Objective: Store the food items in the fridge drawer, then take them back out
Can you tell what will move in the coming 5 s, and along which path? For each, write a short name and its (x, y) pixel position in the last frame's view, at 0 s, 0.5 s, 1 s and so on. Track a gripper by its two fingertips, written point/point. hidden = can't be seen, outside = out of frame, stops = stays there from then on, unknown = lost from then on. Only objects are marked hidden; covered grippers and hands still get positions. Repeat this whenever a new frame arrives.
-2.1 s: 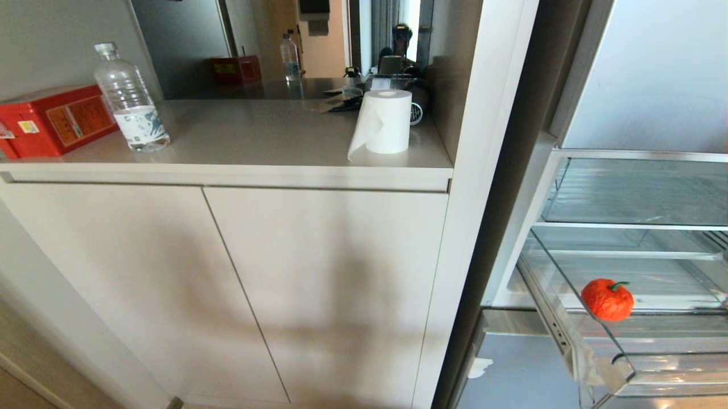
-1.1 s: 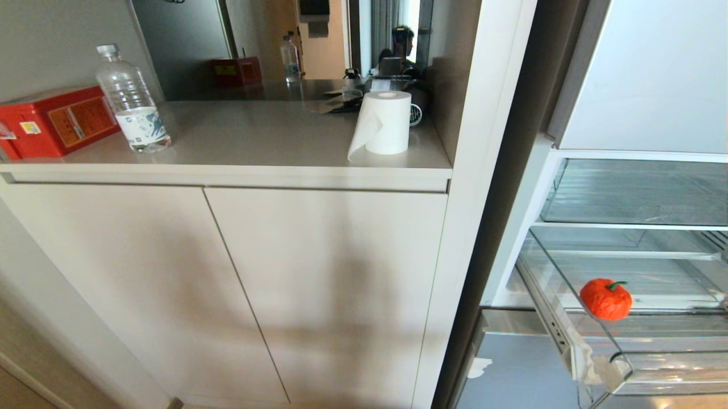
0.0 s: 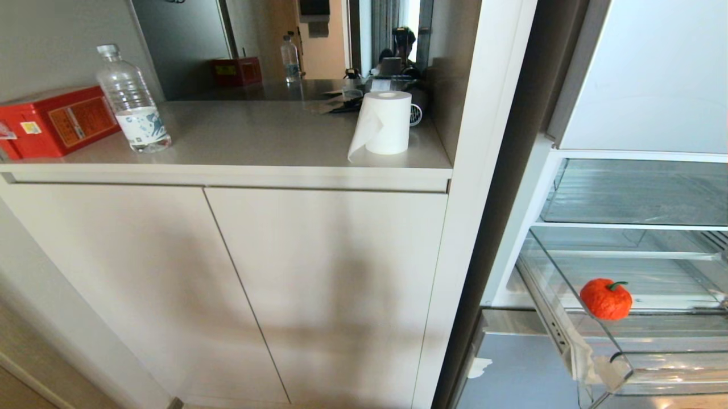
small orange pumpkin: (607, 300) (607, 300) (607, 300) (584, 292) (505, 269) (417, 254) (372, 253) stops
clear plastic fridge drawer: (653, 316) (653, 316) (653, 316) (632, 308) (559, 284) (461, 264) (408, 259) stops

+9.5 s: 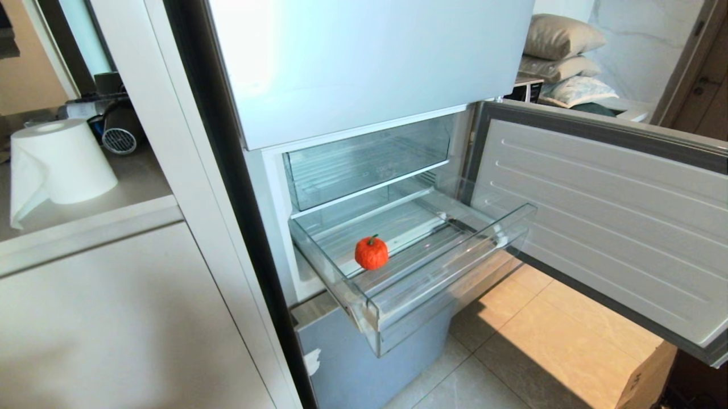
small orange pumpkin: (372, 253) (372, 253) (437, 265) (506, 278) (576, 291) stops
clear plastic fridge drawer: (408, 259) (408, 259) (479, 275) (554, 292) (629, 309) stops
black robot gripper: outside outside outside outside outside outside outside (595, 263)/(607, 258) (563, 272)/(577, 270) (552, 277)/(568, 271) (546, 276)/(565, 272)

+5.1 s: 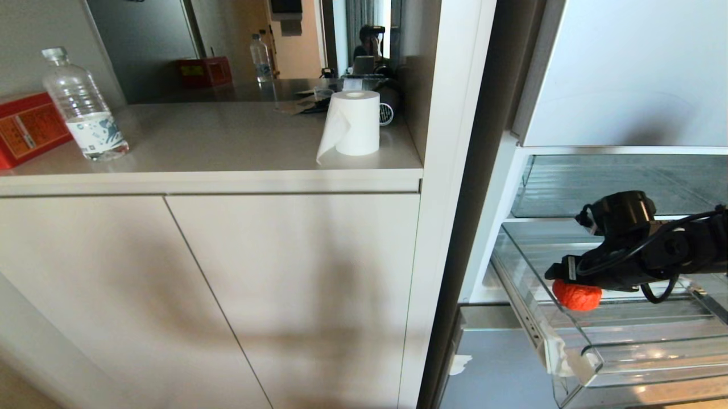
small orange pumpkin: (576, 291) (576, 291) (609, 289) (645, 287) hidden hidden hidden hidden hidden hidden hidden
clear plastic fridge drawer: (629, 309) (629, 309) (629, 309) (629, 309) (629, 309) (629, 309) (615, 304) (593, 298) (572, 291) (466, 267) (424, 263)
black robot gripper: (545, 276)/(564, 272) (546, 281)/(564, 275) (577, 278)/(594, 274) (610, 273)/(625, 274) outside outside outside outside outside outside outside

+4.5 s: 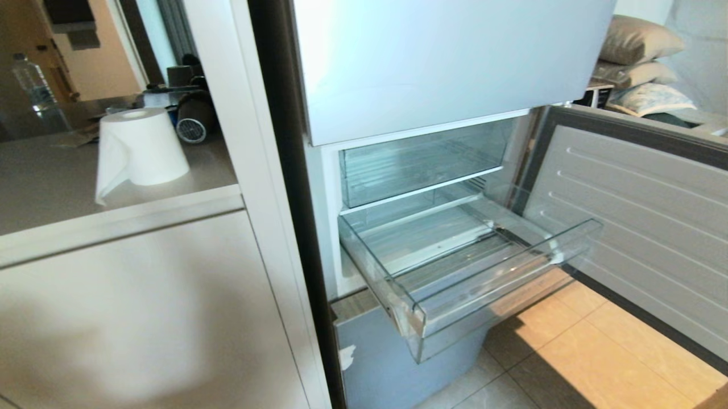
clear plastic fridge drawer: (458, 266) (421, 263) (384, 261) stops

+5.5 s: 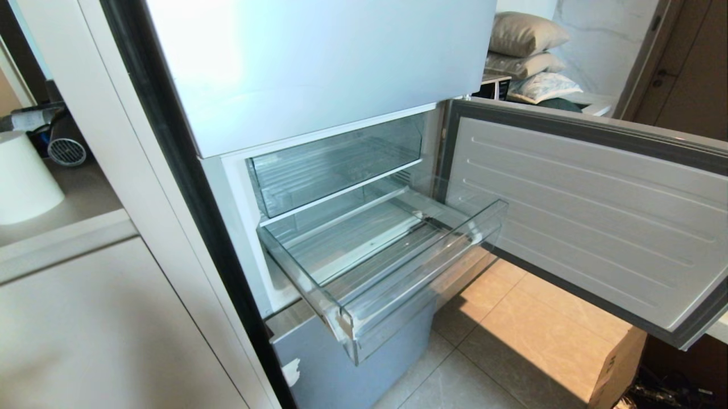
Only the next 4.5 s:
clear plastic fridge drawer: (379, 260) (379, 260) (379, 260) (379, 260) (379, 260) (367, 249) (350, 233) (345, 228) stops
black robot gripper: outside outside outside (609, 292)/(612, 289) (512, 278)/(515, 275) (444, 245)/(447, 243) (422, 229)/(426, 227) (415, 237)/(419, 235) (411, 237)/(416, 235) (461, 246)/(464, 244)

